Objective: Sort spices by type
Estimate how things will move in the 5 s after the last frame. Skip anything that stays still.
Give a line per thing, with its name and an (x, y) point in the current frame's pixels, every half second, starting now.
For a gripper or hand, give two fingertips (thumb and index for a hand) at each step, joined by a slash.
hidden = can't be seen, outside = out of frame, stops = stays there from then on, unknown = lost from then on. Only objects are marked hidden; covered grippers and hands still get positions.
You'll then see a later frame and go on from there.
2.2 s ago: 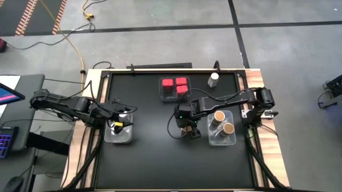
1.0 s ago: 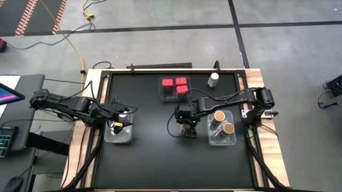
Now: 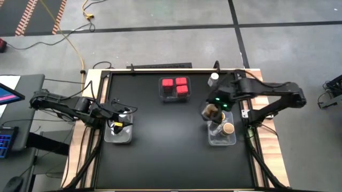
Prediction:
spice jar with tan lid: (210, 112) (215, 122) (216, 127) (215, 130) stops
robot's right gripper: (208, 117)/(211, 107) (218, 130)/(221, 119) (217, 134)/(219, 123) (216, 136)/(218, 125) (215, 136)/(217, 125) (215, 137)/(218, 124) (217, 133)/(219, 119) (215, 127)/(218, 113) (206, 102)/(211, 90) (204, 75)/(210, 63) (213, 79)/(212, 67)

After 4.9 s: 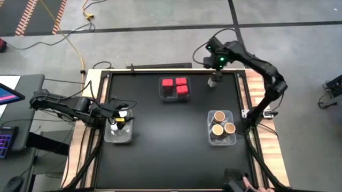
spice bottle with white cap: (213, 80) (213, 80) (213, 80) (213, 80) (213, 80) (213, 80) (211, 81) (203, 95) (186, 106) (177, 114) (171, 123)
human hand: (245, 191)/(244, 178) (240, 191)/(238, 178) (239, 190)/(236, 175) (238, 188)/(235, 172) (236, 188)/(233, 172) (237, 189)/(235, 174) outside outside outside outside outside
robot's right gripper: (211, 78)/(211, 66) (217, 83)/(212, 73) (215, 83)/(210, 72) (217, 83)/(211, 73) (216, 85)/(211, 76) (215, 84)/(212, 77) (213, 83)/(213, 76) (205, 98)/(207, 90) (188, 111)/(190, 103) (169, 120)/(170, 112) (172, 129)/(174, 121)

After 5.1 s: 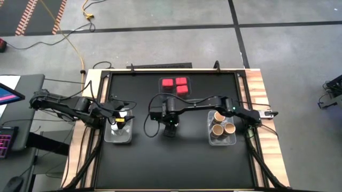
robot's left gripper: (130, 104)/(134, 116) (130, 104)/(134, 116) (130, 104)/(134, 116) (130, 104)/(134, 116) (134, 105)/(137, 118) (150, 111)/(151, 125) (164, 114)/(164, 129) (174, 120)/(172, 134) (172, 122)/(169, 134) (172, 121)/(169, 133) (171, 123)/(170, 131)
robot's right gripper: (172, 129)/(175, 122) (170, 130)/(172, 122) (168, 131)/(170, 122) (167, 131)/(170, 122) (169, 123)/(173, 112) (183, 129)/(188, 117) (195, 139)/(201, 128) (202, 141)/(207, 131) (207, 138)/(211, 128) stops

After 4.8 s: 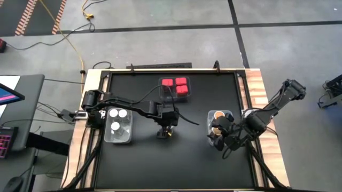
spice bottle with white cap: (169, 128) (169, 126) (169, 124) (142, 125) (120, 127) stops
robot's left gripper: (172, 122)/(170, 132) (171, 123)/(171, 130) (170, 121)/(170, 128) (142, 124)/(142, 132) (123, 123)/(122, 130) (122, 125)/(121, 132) (123, 123)/(123, 130) (125, 125)/(124, 132) (125, 123)/(125, 130) stops
robot's right gripper: (207, 136)/(212, 126) (207, 137)/(212, 127) (207, 137)/(211, 127) (204, 137)/(209, 127) (198, 128)/(205, 121) (198, 127)/(204, 120) (197, 122)/(204, 116) stops

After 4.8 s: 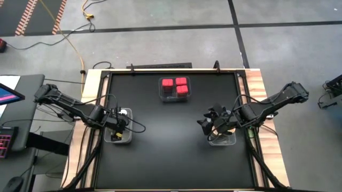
robot's left gripper: (125, 122)/(125, 130) (123, 121)/(123, 129) (124, 121)/(124, 130) (119, 118)/(120, 127) (122, 117)/(122, 126) (130, 115)/(130, 125) (130, 108)/(130, 117) (131, 109)/(130, 118) (133, 110)/(132, 119) stops

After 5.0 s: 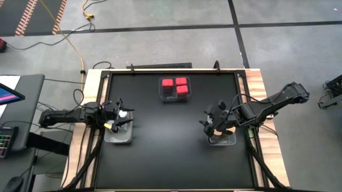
robot's right gripper: (199, 121)/(204, 112) (200, 118)/(204, 107) (204, 116)/(205, 105) (210, 119)/(210, 108) (212, 119)/(211, 109) (214, 123)/(212, 113) stops

